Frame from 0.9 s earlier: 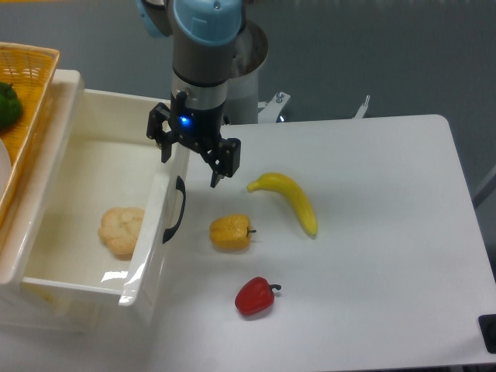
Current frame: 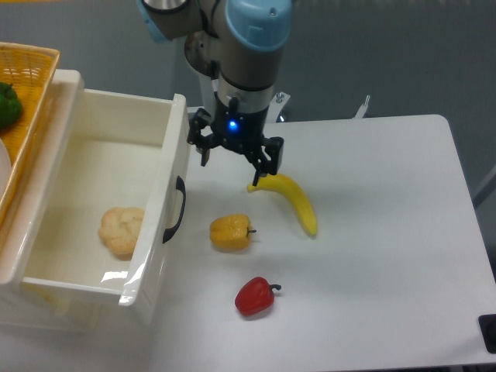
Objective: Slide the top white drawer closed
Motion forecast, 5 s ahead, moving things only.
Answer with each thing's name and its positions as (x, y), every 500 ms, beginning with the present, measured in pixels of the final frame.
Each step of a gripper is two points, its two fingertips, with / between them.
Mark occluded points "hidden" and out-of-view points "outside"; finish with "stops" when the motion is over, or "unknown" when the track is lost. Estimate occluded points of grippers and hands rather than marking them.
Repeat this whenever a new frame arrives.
white drawer with black handle: (104, 202) (104, 202) (104, 202) (104, 202) (104, 202) (104, 202) (102, 201) (101, 201) (99, 201) (88, 199) (76, 197)
round bread roll: (122, 231) (122, 231) (122, 231) (122, 231) (122, 231) (122, 231) (121, 231) (120, 231) (119, 231) (108, 229) (97, 228)
gripper: (255, 181)/(208, 163) (279, 188)/(232, 173) (297, 198)/(252, 186) (291, 208)/(247, 200) (280, 217)/(238, 213) (260, 226)/(218, 219) (248, 232)/(206, 223) (244, 232)/(202, 223) (236, 232)/(194, 222) (227, 231)/(185, 221) (216, 231)/(174, 220)

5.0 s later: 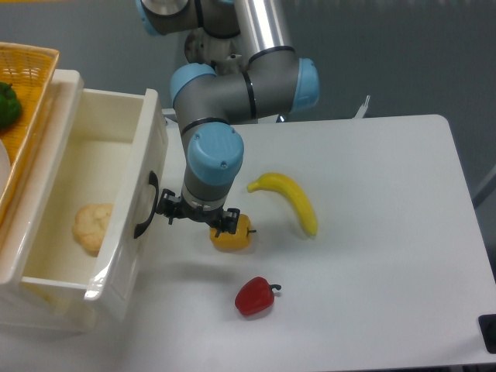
white drawer with black handle: (76, 197) (61, 195) (50, 193) (40, 192) (33, 191) (27, 190) (24, 189) (22, 189) stops
round bread roll: (97, 228) (85, 226) (74, 224) (65, 223) hidden hidden hidden hidden hidden hidden hidden
gripper: (216, 231)/(174, 220) (205, 231)/(163, 219) (191, 231)/(148, 217) (183, 233)/(140, 217) (176, 235)/(134, 219) (171, 235)/(130, 218) (167, 234)/(125, 217) (166, 234)/(124, 216) (162, 234)/(121, 216) (171, 236)/(130, 218) (193, 238)/(152, 219)

